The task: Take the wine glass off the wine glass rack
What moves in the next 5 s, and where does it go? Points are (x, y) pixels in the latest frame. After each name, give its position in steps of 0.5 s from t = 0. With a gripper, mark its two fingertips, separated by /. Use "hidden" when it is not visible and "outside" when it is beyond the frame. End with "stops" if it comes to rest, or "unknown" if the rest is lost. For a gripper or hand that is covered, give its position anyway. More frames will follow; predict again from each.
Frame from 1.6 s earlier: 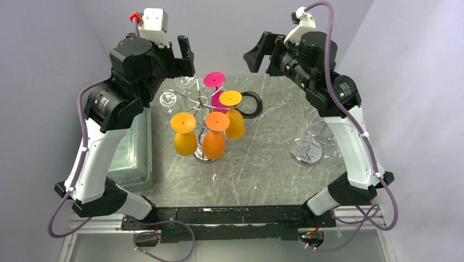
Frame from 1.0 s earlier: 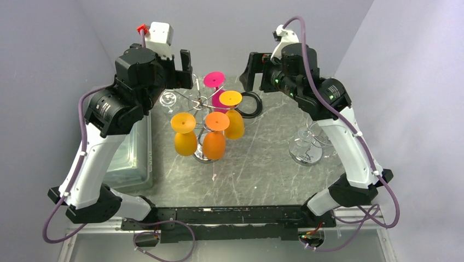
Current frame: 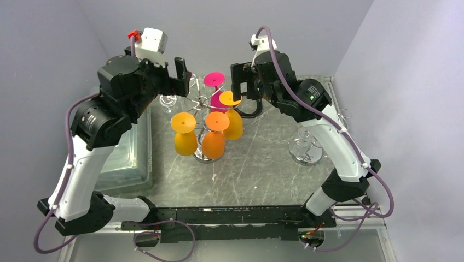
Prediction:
robot's left gripper: (161, 66)/(190, 73) (155, 65)/(185, 71) (155, 68)/(184, 74) stops
robot's right gripper: (232, 88)/(259, 82) (223, 96)/(248, 88) (218, 99)/(242, 91) (219, 102)/(240, 94) (220, 102)/(239, 95) (221, 102)/(240, 95) (221, 99)/(240, 92) (219, 99)/(239, 92) (223, 102)/(243, 96) (227, 103)/(247, 97) (221, 102)/(240, 95)

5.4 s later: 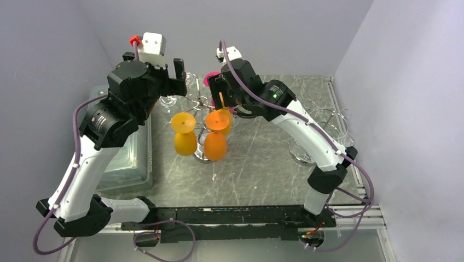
yellow-orange plastic wine glass: (223, 115) (227, 111) (236, 108) (255, 97) (274, 75) (275, 61) (265, 55) (264, 53) (261, 63) (270, 87) (261, 135)
robot's left gripper: (155, 69)/(185, 73) (155, 69)/(185, 73) (163, 70)/(191, 75) (195, 71)/(219, 76) (231, 67)/(248, 67) (239, 60)/(250, 54) (246, 56)/(250, 50) (250, 52)/(250, 50) (254, 61)/(254, 61) (268, 86)/(268, 86) (259, 142)/(259, 142)
robot's right gripper: (215, 98)/(234, 91) (219, 93)/(238, 86) (230, 91)/(249, 86) (255, 79)/(276, 78) (287, 56)/(307, 62) (297, 39)/(314, 49) (291, 36)/(302, 45) (289, 34)/(295, 43) (289, 43)/(300, 54) (297, 61)/(314, 72) (301, 69)/(319, 80)

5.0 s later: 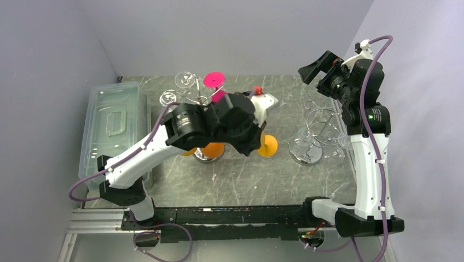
yellow-orange plastic wine glass: (260, 140) (258, 161) (256, 179) stops
robot's left gripper: (259, 145)/(259, 145) (264, 176)/(264, 176) (263, 185)/(263, 185) (262, 185)/(263, 187) (258, 179)/(266, 189) (257, 173)/(269, 187) (257, 153)/(271, 169) (243, 116)/(260, 128) stops
robot's right gripper: (301, 69)/(320, 80) (300, 75)/(320, 85) (300, 77)/(320, 88) (299, 79)/(319, 90) (300, 80)/(319, 91) (300, 81)/(320, 92) (295, 85)/(315, 95) (302, 104)/(325, 115) (299, 125)/(323, 134) (295, 127)/(319, 134) (296, 132)/(316, 137)

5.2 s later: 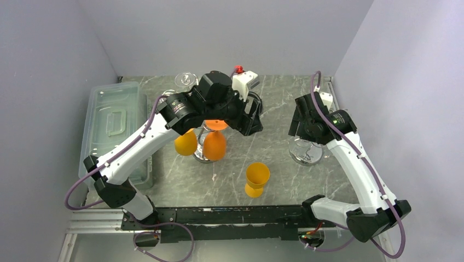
robot's left gripper: (247, 117)/(262, 128) (248, 119)/(263, 130) (249, 119)/(264, 130) (249, 119)/(264, 130) (250, 121)/(265, 129) (262, 126)/(276, 136) (269, 127)/(282, 141) (276, 140)/(287, 158) (282, 140)/(293, 160) stops

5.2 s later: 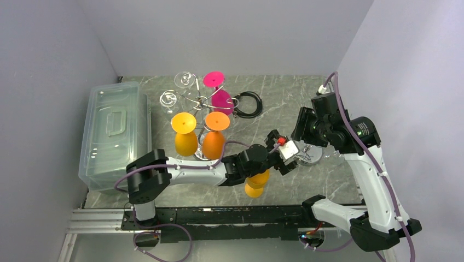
clear wine glass: (299, 143) (300, 141) (301, 139) (293, 127) (275, 102) (263, 85) (256, 73) (255, 71) (256, 71) (260, 70) (270, 72)
robot's left gripper: (286, 138)/(298, 158) (290, 137)/(300, 152) (292, 135)/(303, 150) (290, 120)/(304, 134) (268, 106)/(283, 111) (251, 80)/(263, 74) (255, 78)/(264, 68) (258, 77)/(265, 66) (258, 77)/(264, 65) (257, 79)/(264, 63) (250, 77)/(263, 66)
robot's right gripper: (294, 136)/(308, 139) (294, 136)/(308, 139) (292, 131)/(316, 137) (301, 108)/(325, 115) (305, 98)/(326, 99) (282, 99)/(300, 95) (271, 89)/(283, 85) (262, 83)/(270, 81) (264, 75)/(265, 75) (264, 77)/(265, 77) (281, 76)/(282, 77)

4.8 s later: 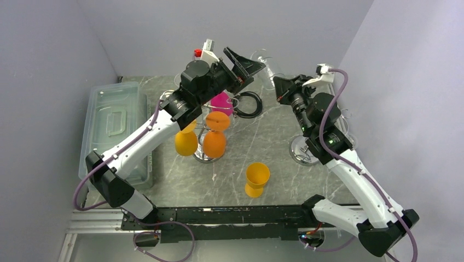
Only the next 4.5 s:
clear wine glass: (266, 69) (279, 78) (264, 104) (259, 121) (261, 132) (263, 142) (263, 146) stops
robot's left gripper: (253, 78)/(264, 65) (238, 75)/(259, 77) (197, 79)/(221, 91) (170, 91)/(196, 98) (164, 87)/(190, 93) (164, 86)/(190, 93) (165, 86)/(191, 93) (166, 86)/(192, 93) (167, 87)/(192, 94) (170, 86)/(195, 93)
robot's right gripper: (275, 77)/(276, 77) (289, 84)/(290, 84) (275, 110)/(276, 110) (261, 126)/(262, 126) (262, 137)/(263, 137) (266, 151)/(267, 151) (265, 152)/(266, 152) (263, 150)/(267, 150) (264, 140)/(269, 140) (267, 116)/(275, 116)

